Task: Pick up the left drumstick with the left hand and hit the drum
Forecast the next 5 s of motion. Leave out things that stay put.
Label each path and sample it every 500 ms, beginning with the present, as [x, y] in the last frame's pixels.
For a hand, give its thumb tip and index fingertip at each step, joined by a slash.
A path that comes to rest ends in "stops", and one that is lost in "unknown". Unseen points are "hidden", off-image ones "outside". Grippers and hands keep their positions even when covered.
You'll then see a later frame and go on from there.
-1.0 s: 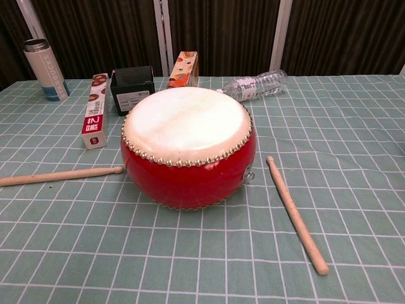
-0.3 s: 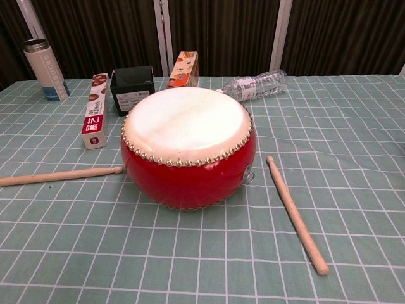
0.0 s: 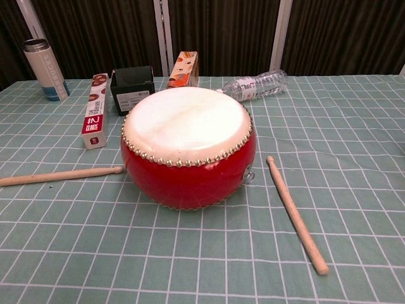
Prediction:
wooden drumstick: [59, 176] [59, 176] [59, 176] [59, 176] [59, 176] [59, 176] [59, 177] [56, 171] [43, 129] [58, 75] [106, 82]
left robot hand: outside [14, 155]/[24, 128] [33, 171]/[45, 149] [34, 174]/[38, 162] [42, 182]/[46, 173] [43, 183]/[46, 175] [43, 185]/[46, 178] [39, 176]/[41, 169] [18, 134]/[20, 125] [32, 84]/[35, 71] [85, 90]/[88, 77]

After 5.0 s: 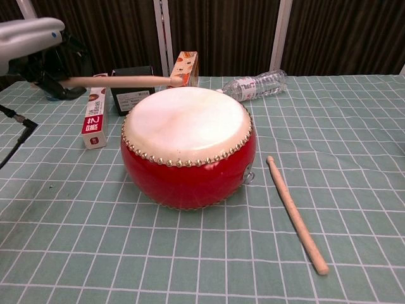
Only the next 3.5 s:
wooden drumstick: [106, 82] [106, 105] [126, 56] [104, 111] [113, 86] [73, 110] [53, 156] [62, 181]
left robot hand: [85, 90]/[88, 77] [87, 117]/[89, 105] [106, 69]/[106, 53] [85, 124]/[87, 111] [91, 97]/[93, 83] [51, 119]/[53, 107] [32, 162]/[33, 151] [39, 185]/[39, 174]

